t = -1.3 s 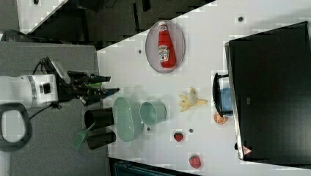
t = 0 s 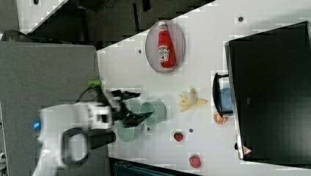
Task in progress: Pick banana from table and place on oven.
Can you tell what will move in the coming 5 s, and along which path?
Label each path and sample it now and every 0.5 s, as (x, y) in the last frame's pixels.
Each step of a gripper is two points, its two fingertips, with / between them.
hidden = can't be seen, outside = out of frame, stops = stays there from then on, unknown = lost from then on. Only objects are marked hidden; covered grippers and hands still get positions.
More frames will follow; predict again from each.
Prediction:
yellow plush peeled banana: (191, 100) (191, 100) (191, 101) (171, 99) (146, 95) (120, 91) (157, 92) (203, 94) (249, 96) (262, 103) (264, 107)
black robot gripper: (141, 94)/(153, 113) (173, 97)/(183, 114) (185, 100)/(194, 113) (167, 98)/(176, 109) (141, 95)/(152, 105) (116, 92)/(127, 100) (151, 95)/(161, 103) (194, 99)/(204, 107) (237, 102)/(246, 112) (245, 101)/(257, 116) (208, 89)/(223, 105)

